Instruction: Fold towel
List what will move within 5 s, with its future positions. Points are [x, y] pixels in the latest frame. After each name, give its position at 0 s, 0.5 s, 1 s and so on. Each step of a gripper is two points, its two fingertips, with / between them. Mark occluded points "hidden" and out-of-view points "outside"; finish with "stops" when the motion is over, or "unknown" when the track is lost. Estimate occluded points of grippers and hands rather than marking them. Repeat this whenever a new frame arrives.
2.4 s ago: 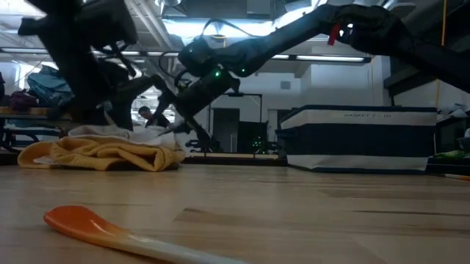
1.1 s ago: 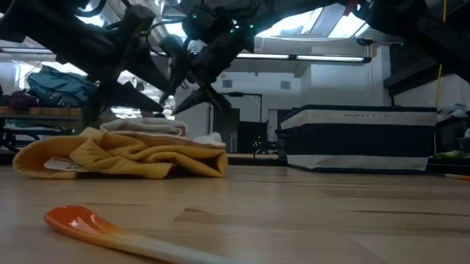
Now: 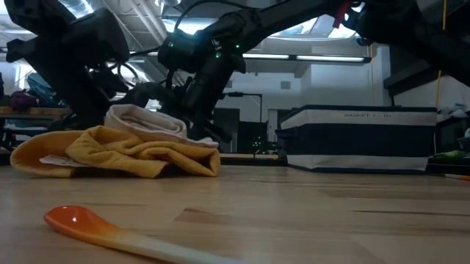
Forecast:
yellow towel: [116, 153] [117, 154] [118, 154] [120, 154] [132, 155] [143, 155] stops
white towel with pink stripes: [155, 127] [155, 127] [155, 128] [155, 128] [164, 130] [176, 129] stops
dark grey towel: [125, 171] [126, 171] [126, 172] [127, 172] [138, 172] [149, 174] stops
robot's left gripper: [121, 150]/[135, 147] [137, 132]/[151, 125] [134, 117]/[146, 105] [121, 146]/[135, 136] [126, 167]/[140, 160] [136, 153]/[152, 139] [145, 123]/[158, 108] [133, 134]/[148, 120] [116, 114]/[131, 100] [62, 130]/[82, 121] [51, 158]/[74, 153]
robot's right gripper: [157, 160]/[172, 166] [156, 122]/[170, 131] [148, 93]/[160, 103] [161, 99]/[171, 107] [154, 150]/[165, 156] [158, 104]/[169, 112] [180, 52]/[190, 63] [219, 77]/[230, 85] [236, 115]/[248, 122] [218, 137]/[230, 145] [214, 149]/[226, 157]

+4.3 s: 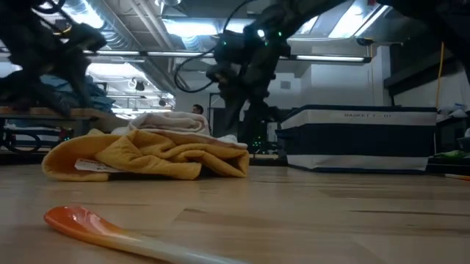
robot's left gripper: [74, 120]/[92, 109] [54, 148]/[75, 142] [65, 166]/[86, 160] [69, 155]/[89, 149] [72, 113]/[86, 102] [71, 111]/[84, 100] [79, 115]/[93, 104] [78, 130]/[95, 122] [93, 132]/[109, 123] [99, 129]/[115, 119] [137, 131]/[151, 119]
robot's right gripper: [225, 131]/[237, 138] [219, 148]/[231, 155] [212, 149]/[225, 158] [212, 110]/[222, 124] [269, 26]/[277, 41] [336, 49]/[344, 63] [321, 84]/[328, 99] [288, 112]/[296, 127] [266, 83]/[272, 100] [265, 91]/[273, 110] [229, 99]/[238, 118]

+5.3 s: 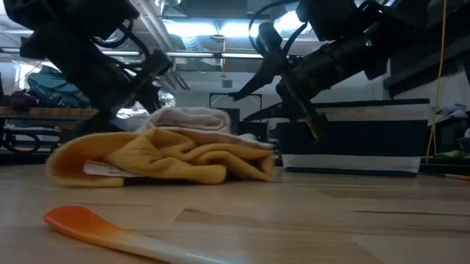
yellow towel: [162, 157] [156, 157] [150, 157] [145, 158] [145, 157] [142, 156] [135, 152] [135, 150] [125, 143] [120, 142] [131, 145]
white towel with pink stripes: [198, 126] [194, 122] [189, 118] [186, 114] [185, 114] [181, 111] [171, 108] [172, 107] [147, 90] [132, 81] [145, 83]
dark grey towel: [169, 177] [166, 179] [163, 181] [160, 183] [160, 183] [160, 182] [157, 180] [156, 180] [162, 179] [170, 180] [177, 181]
robot's left gripper: [153, 153]/[169, 139] [161, 125]/[176, 105] [108, 107]/[122, 91] [66, 148]/[87, 138] [73, 175]/[97, 163] [91, 183]/[114, 170] [122, 182]/[141, 168] [141, 181]/[156, 169] [160, 146]/[161, 145] [152, 151]/[158, 145] [145, 157]/[158, 145]
robot's right gripper: [230, 102]/[240, 122] [238, 117]/[249, 136] [248, 127]/[262, 146] [260, 155]/[276, 171] [244, 158]/[259, 177] [214, 158]/[229, 178] [194, 153]/[208, 173] [192, 153]/[202, 168] [179, 123]/[181, 129] [190, 134]/[194, 141] [190, 124]/[200, 143]

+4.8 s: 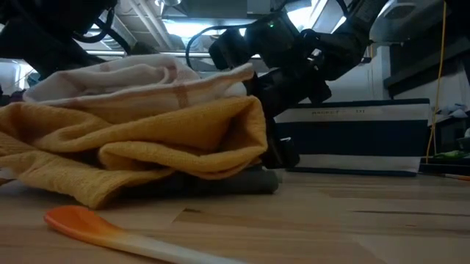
yellow towel: [125, 149] [141, 139] [162, 148] [184, 157] [179, 158] [168, 158] [124, 159] [88, 161] [93, 135] [131, 102] [206, 71]
white towel with pink stripes: [138, 87] [154, 77] [192, 94] [229, 110] [230, 112] [221, 109] [160, 99] [99, 90] [97, 68] [123, 43] [189, 23]
dark grey towel: [175, 183] [180, 180] [188, 181] [195, 183] [190, 183] [181, 183] [140, 188] [103, 192] [123, 166] [162, 135] [219, 104]
robot's left gripper: [149, 154]/[159, 143] [130, 169]/[144, 159] [128, 171]/[142, 160] [128, 171]/[142, 160] [127, 171]/[141, 160] [127, 171]/[141, 160] [130, 169]/[144, 158] [134, 160]/[143, 152] [149, 148]/[150, 148] [181, 127]/[181, 126] [229, 74]/[229, 73]
robot's right gripper: [191, 125]/[199, 142] [189, 106]/[197, 123] [223, 128]/[235, 141] [250, 157]/[262, 165] [236, 178]/[249, 187] [212, 176]/[224, 188] [178, 170]/[190, 186] [161, 147]/[169, 160] [162, 136]/[164, 139] [183, 96]/[185, 98] [223, 53]/[224, 54]

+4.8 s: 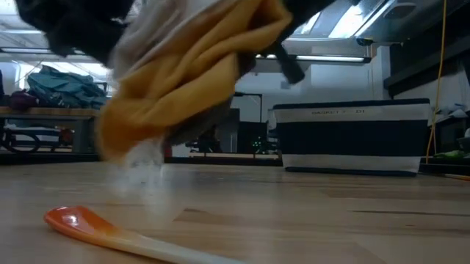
yellow towel: [185, 77] [236, 63] [288, 48] [319, 57] [336, 81] [353, 105] [354, 113] [354, 117] [360, 128] hidden hidden
white towel with pink stripes: [165, 26] [225, 20] [285, 13] [321, 28] [341, 56] [361, 84] [355, 89] [351, 94] hidden hidden hidden
dark grey towel: [202, 111] [244, 92] [286, 72] hidden hidden hidden hidden hidden hidden hidden hidden
navy and white striped basket: [351, 137] [351, 137] [351, 137] [352, 137] [352, 138] [353, 138] [354, 138] [354, 138] [361, 137] [377, 136] [381, 138]
robot's left gripper: [210, 95]/[210, 95] [252, 40]/[252, 40] [279, 24]/[279, 24] [320, 13]/[320, 13] [340, 42]/[340, 42] [333, 85]/[333, 85] [321, 96]/[327, 90] [313, 101]/[321, 92] [306, 108]/[313, 99] [312, 97]/[319, 88] [294, 69]/[302, 61]
robot's right gripper: [207, 69]/[208, 71] [243, 33]/[244, 35] [277, 28]/[278, 29] [331, 55]/[332, 55] [356, 77]/[358, 78] [353, 117]/[354, 117] [352, 127]/[361, 132] [352, 128]/[369, 135] [361, 133]/[379, 139] [366, 133]/[385, 137] [357, 109]/[372, 117]

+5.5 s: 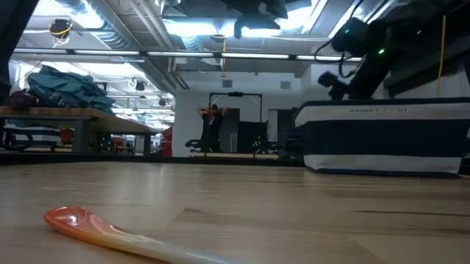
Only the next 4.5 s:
navy and white striped basket: [381, 138] [375, 138] [369, 138] [369, 138] [369, 138] [369, 138] [369, 138] [366, 138] [361, 137] [361, 137]
robot's left gripper: [281, 25]/[289, 17] [272, 32]/[280, 24] [269, 35]/[277, 28] [269, 35]/[277, 28] [269, 35]/[277, 27] [269, 36]/[277, 28] [269, 35]/[277, 28] [269, 36]/[277, 28] [266, 39]/[274, 32] [270, 34]/[278, 27]
robot's right gripper: [331, 119]/[344, 127] [310, 160]/[324, 169] [306, 114]/[316, 125] [305, 115]/[315, 125] [300, 133]/[310, 143] [308, 95]/[317, 107] [316, 126]/[331, 137] [307, 162]/[323, 170] [290, 100]/[303, 110] [295, 117]/[307, 125]

